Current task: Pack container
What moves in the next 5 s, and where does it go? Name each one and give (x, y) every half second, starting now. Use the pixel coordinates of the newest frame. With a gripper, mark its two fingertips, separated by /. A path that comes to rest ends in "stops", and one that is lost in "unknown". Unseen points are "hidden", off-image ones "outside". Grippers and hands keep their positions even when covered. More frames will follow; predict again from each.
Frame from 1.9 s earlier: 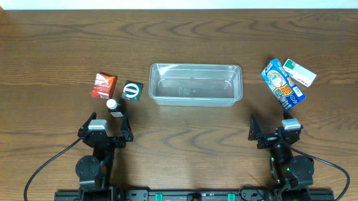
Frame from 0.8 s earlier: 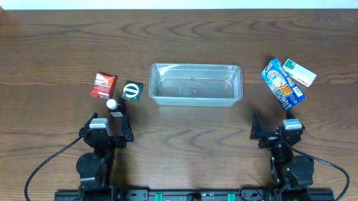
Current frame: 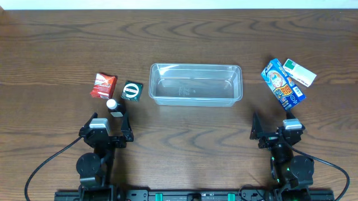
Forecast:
robot's right gripper: (255, 114)/(286, 111) (255, 114)/(285, 111) (253, 112)/(284, 107) (266, 77)/(299, 71) (275, 72)/(306, 65) (276, 77)/(303, 74) (276, 80)/(297, 77) (276, 79)/(296, 76) (279, 83)/(288, 82) (283, 82)/(283, 82) (289, 76)/(289, 76)

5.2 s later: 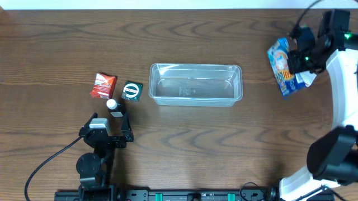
blue printed box: (286, 67) (246, 55) (223, 62) (214, 70) (205, 78) (207, 79) (210, 79) (212, 79) (212, 80) (212, 83) (212, 83)
robot's right gripper: (288, 63)/(288, 63) (247, 52)/(247, 52) (222, 64)/(222, 64) (210, 73)/(210, 73) (207, 77)/(207, 77) (211, 79)/(211, 79) (212, 79)/(212, 79) (214, 78)/(214, 78) (213, 79)/(213, 79) (213, 82)/(213, 78) (214, 86)/(214, 79)

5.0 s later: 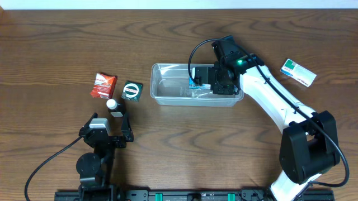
blue printed box: (212, 83) (212, 89) stops
robot's right gripper: (214, 86)/(214, 79) (204, 88)/(205, 78) (199, 91)/(205, 72) (207, 79)/(207, 79) (210, 87)/(210, 87) (210, 93)/(210, 93) (210, 96)/(210, 96) (222, 88)/(223, 87) (254, 54)/(283, 51) (280, 58)/(306, 46) (294, 83)/(318, 72)

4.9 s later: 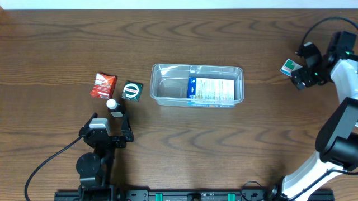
white and green box: (298, 73) (298, 73) (298, 73) (297, 71) (296, 71) (295, 72) (295, 67) (299, 51) (243, 56) (224, 74) (221, 82)
robot's right gripper: (293, 81)/(317, 71) (292, 80)/(314, 68) (290, 78)/(311, 65) (291, 80)/(306, 72) (290, 77)/(306, 72) (289, 76)/(300, 74) (290, 77)/(297, 76) (296, 56)/(305, 54) (244, 62)/(250, 57) (227, 79)/(231, 73) (224, 86)/(228, 81)

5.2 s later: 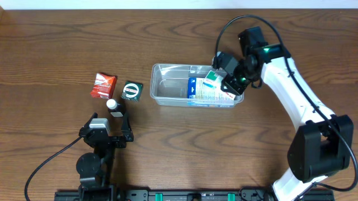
white and green box: (220, 85) (217, 88) (218, 92) stops
robot's left gripper: (97, 114)/(126, 113) (97, 114)/(126, 113) (97, 114)/(126, 113) (97, 114)/(126, 113) (97, 114)/(126, 113) (97, 114)/(126, 113) (98, 112)/(126, 111) (92, 85)/(122, 83) (69, 71)/(102, 69) (77, 82)/(104, 79) (77, 72)/(103, 67)
robot's right gripper: (222, 89)/(226, 83) (219, 90)/(221, 82) (219, 91)/(221, 81) (214, 83)/(215, 77) (246, 46)/(271, 27) (303, 46)/(333, 47) stops

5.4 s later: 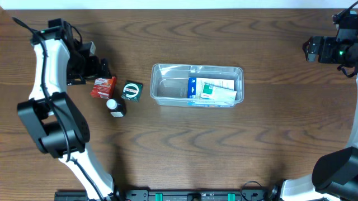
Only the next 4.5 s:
small red box: (103, 86) (103, 86) (103, 86) (103, 86) (104, 86) (108, 86) (107, 85) (110, 80) (130, 70) (153, 65)
robot's left gripper: (87, 83)/(111, 78) (89, 81)/(113, 80) (90, 85)/(113, 85) (90, 85)/(114, 86) (94, 87)/(117, 89) (100, 88)/(119, 89) (101, 87)/(117, 86) (98, 82)/(114, 79) (114, 69)/(131, 68) (155, 65)/(172, 67)

